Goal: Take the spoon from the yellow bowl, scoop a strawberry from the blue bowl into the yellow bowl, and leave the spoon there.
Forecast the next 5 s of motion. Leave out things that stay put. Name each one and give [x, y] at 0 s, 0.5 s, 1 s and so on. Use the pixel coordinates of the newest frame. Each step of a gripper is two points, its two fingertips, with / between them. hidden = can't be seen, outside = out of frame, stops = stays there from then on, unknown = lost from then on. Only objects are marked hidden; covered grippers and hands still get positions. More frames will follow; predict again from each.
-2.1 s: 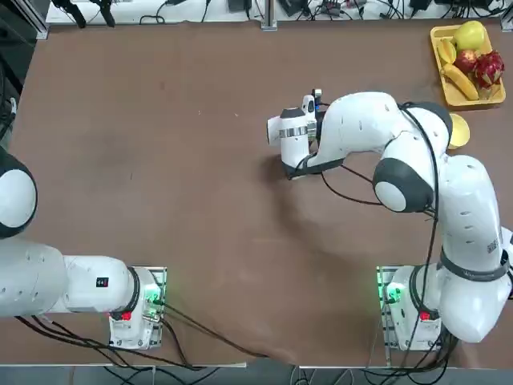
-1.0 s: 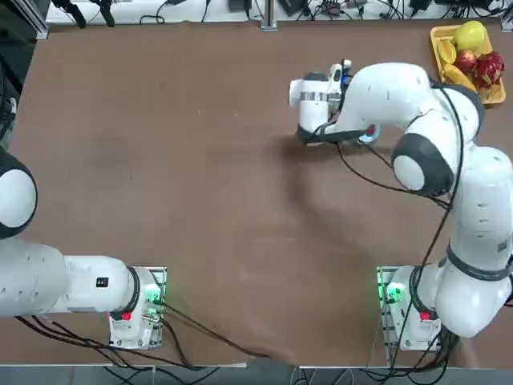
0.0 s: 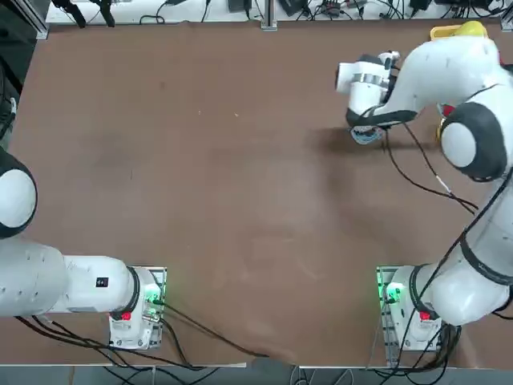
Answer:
light blue spoon: [440, 105] [450, 112] [453, 115] [453, 116] [452, 116] [451, 119] [451, 120] [449, 117] [447, 117] [447, 122] [447, 126]
red strawberry: [449, 110] hidden hidden [460, 123] [458, 122] [455, 125] [451, 129] stops
right gripper: [427, 99]/[430, 95] [440, 104]/[443, 100] [444, 106]/[447, 102] [445, 107]/[448, 103] [444, 107]/[447, 103] [442, 110]/[446, 106] [442, 108]/[445, 104] [441, 105]/[444, 101] [440, 104]/[443, 100] [438, 111]/[442, 107] [438, 116]/[441, 112]

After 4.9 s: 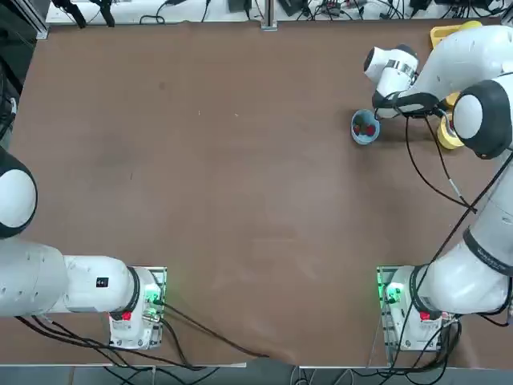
right gripper: [438, 115]/[442, 111] [437, 119]/[440, 115] [435, 123]/[438, 118] [433, 125]/[439, 118] [428, 127]/[438, 113] [422, 121]/[434, 107] [411, 108]/[427, 93] [407, 91]/[425, 75] [416, 70]/[440, 56] [427, 49]/[455, 39] [433, 36]/[462, 27]

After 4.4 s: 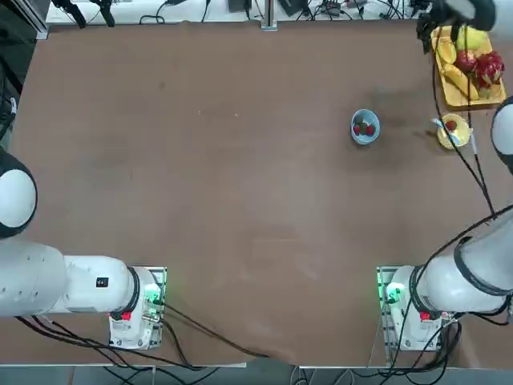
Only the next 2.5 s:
right gripper: [426, 53]/[454, 42] [431, 39]/[460, 30] [437, 25]/[467, 19] [440, 19]/[470, 15] [441, 23]/[472, 20] [442, 26]/[473, 24]

